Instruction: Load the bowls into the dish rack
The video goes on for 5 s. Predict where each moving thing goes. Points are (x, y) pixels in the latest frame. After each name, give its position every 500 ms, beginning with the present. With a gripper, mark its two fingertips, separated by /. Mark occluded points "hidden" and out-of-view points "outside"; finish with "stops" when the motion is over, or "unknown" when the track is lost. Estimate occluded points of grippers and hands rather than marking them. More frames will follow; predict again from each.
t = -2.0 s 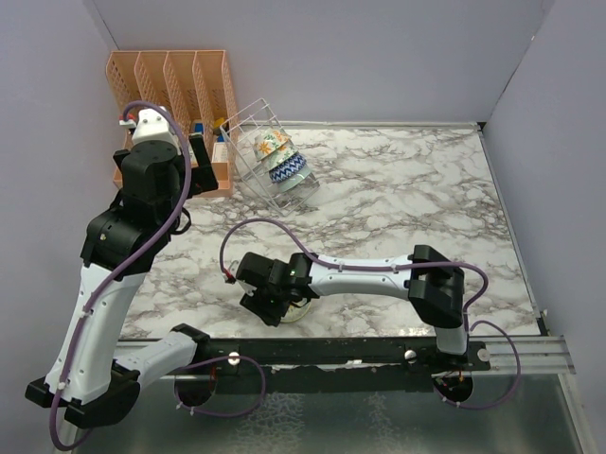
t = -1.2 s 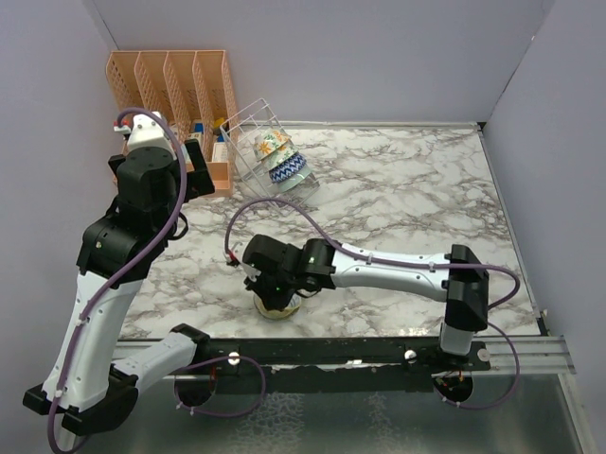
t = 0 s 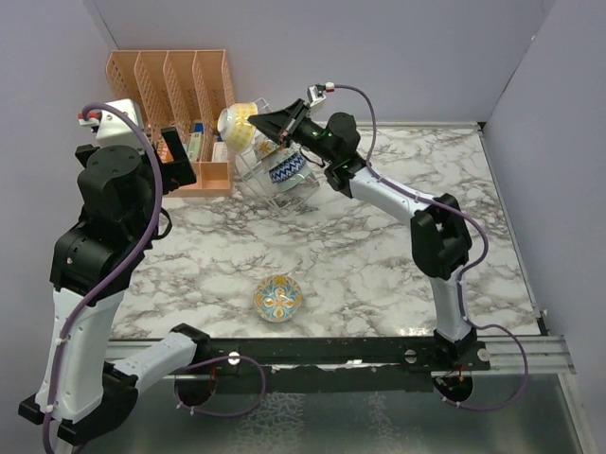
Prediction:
yellow checked bowl: (238, 126) (251, 119) (259, 119) (261, 128) (262, 132) stops
robot's left gripper: (128, 160)/(179, 150) (133, 167)/(184, 159) (140, 166)/(190, 162) (142, 165)/(192, 161) (143, 165)/(193, 161) (144, 165)/(194, 161) (145, 167)/(195, 164) (145, 167)/(195, 164) (145, 163)/(194, 157) (141, 171)/(190, 160) (139, 174)/(187, 163)
robot's right gripper: (251, 118)/(251, 119) (269, 97)/(269, 98) (270, 117)/(270, 118) (273, 121)/(273, 122) (274, 123)/(274, 131) (284, 131)/(283, 141) (291, 136)/(294, 147) (287, 176)/(307, 182) (257, 308)/(267, 286) (271, 345)/(275, 322) (272, 319)/(277, 306)

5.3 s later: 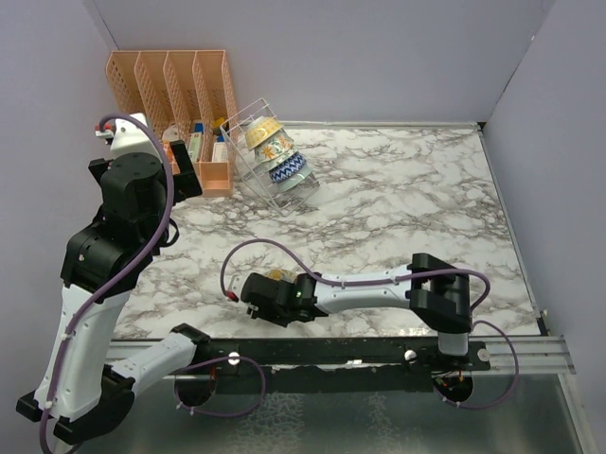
orange and blue patterned bowl: (278, 289) hidden (246, 156) (232, 117) (250, 96) (252, 114) (253, 118) stops
robot's left gripper: (136, 177)/(185, 166) (133, 178)/(182, 166) (123, 170)/(174, 158) (118, 169)/(171, 158) (129, 170)/(180, 165) (134, 169)/(185, 165) (138, 166)/(188, 163) (138, 166)/(188, 162) (135, 167)/(186, 163) (136, 167)/(187, 163) (168, 169)/(214, 168)
robot's right gripper: (275, 315)/(277, 309) (268, 283)/(269, 281) (239, 151)/(240, 151) (234, 107)/(234, 108) (253, 90)/(253, 91) (256, 107)/(256, 108) (264, 106)/(264, 110) (263, 109)/(263, 117) (266, 112)/(267, 121) (271, 117)/(272, 127) (287, 130)/(292, 140)

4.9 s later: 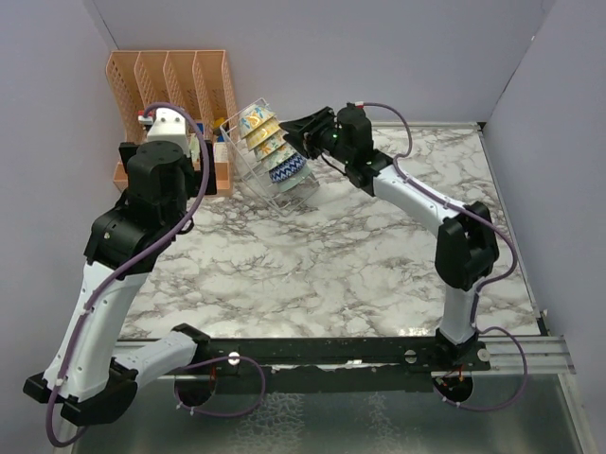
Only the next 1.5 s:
robot's left gripper: (155, 167)/(203, 165) (188, 170)/(231, 164) (183, 173)/(225, 163) (181, 175)/(223, 164)
robot's right gripper: (281, 127)/(285, 137) (324, 148)/(339, 154) (356, 178)/(386, 182) (361, 183)/(398, 186)

